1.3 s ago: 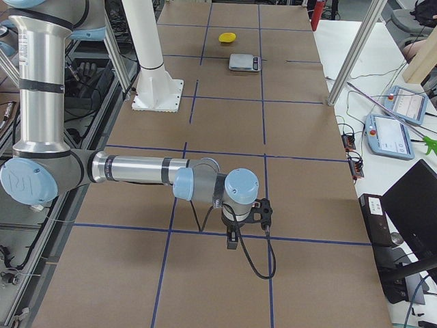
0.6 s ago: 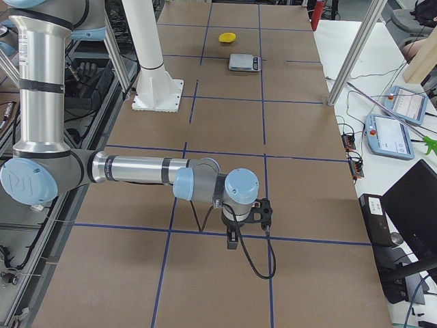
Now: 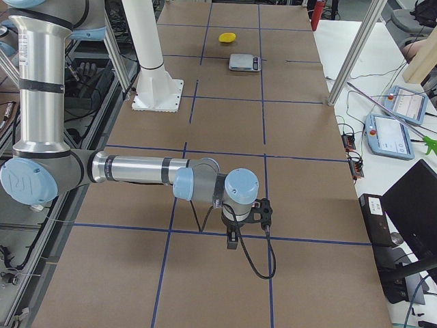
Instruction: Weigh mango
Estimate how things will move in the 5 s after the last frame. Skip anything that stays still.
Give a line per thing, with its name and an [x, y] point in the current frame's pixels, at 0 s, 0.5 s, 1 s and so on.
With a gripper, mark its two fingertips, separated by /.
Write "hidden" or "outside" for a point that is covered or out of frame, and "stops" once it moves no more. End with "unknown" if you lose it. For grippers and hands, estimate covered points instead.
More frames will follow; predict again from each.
yellow mango: [227, 38] [227, 38] [227, 38] [226, 38] [226, 38] [226, 39] [229, 40] [237, 41] [241, 46] [245, 51] [245, 54]
right gripper: outside [249, 10]/[248, 5] [243, 20]/[242, 15] [237, 31]/[236, 26] [231, 42]/[230, 36] [229, 43]/[228, 38] [231, 44]/[231, 39] [239, 45]/[239, 41] [244, 50]/[244, 45] [248, 56]/[247, 51] [249, 55]/[248, 49]

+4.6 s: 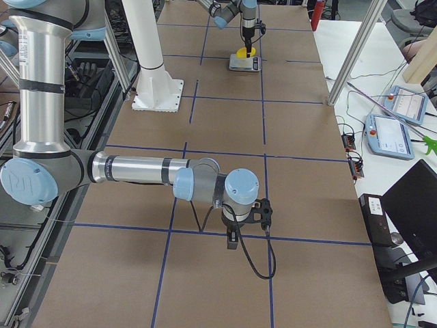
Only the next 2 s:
right gripper: [249, 57]/[248, 52] [250, 50]/[250, 44] [256, 29]/[255, 24] [262, 8]/[261, 4] outside

